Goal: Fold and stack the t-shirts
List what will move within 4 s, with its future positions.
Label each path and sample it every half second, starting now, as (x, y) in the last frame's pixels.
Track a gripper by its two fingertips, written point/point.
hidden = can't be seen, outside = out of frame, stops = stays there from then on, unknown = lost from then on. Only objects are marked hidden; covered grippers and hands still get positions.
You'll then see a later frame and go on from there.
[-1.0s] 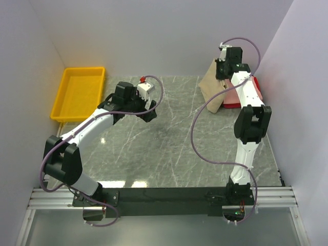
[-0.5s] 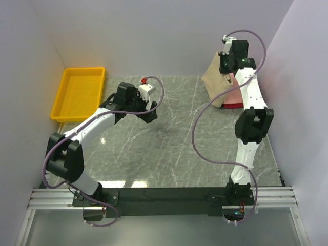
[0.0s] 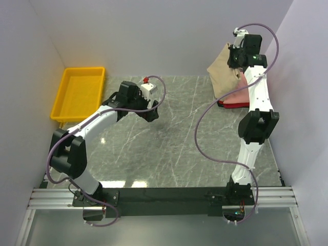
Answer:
tan folded t-shirt: (225, 73) (237, 78) (238, 81) (239, 83) stops
robot's left gripper: (147, 108)/(158, 117) (149, 108)/(160, 116) (149, 108)/(160, 116) (146, 104)/(158, 112) (143, 102)/(155, 109) (144, 103)/(156, 109) (143, 102)/(155, 108) (131, 99)/(144, 101) (116, 98)/(130, 101)
robot's right gripper: (229, 62)/(229, 62) (243, 68)/(243, 68) (244, 75)/(244, 75) (249, 75)/(257, 73) (260, 63)/(260, 63) (244, 72)/(244, 72) (251, 72)/(252, 72) (252, 67)/(265, 70) (220, 90)/(234, 90)

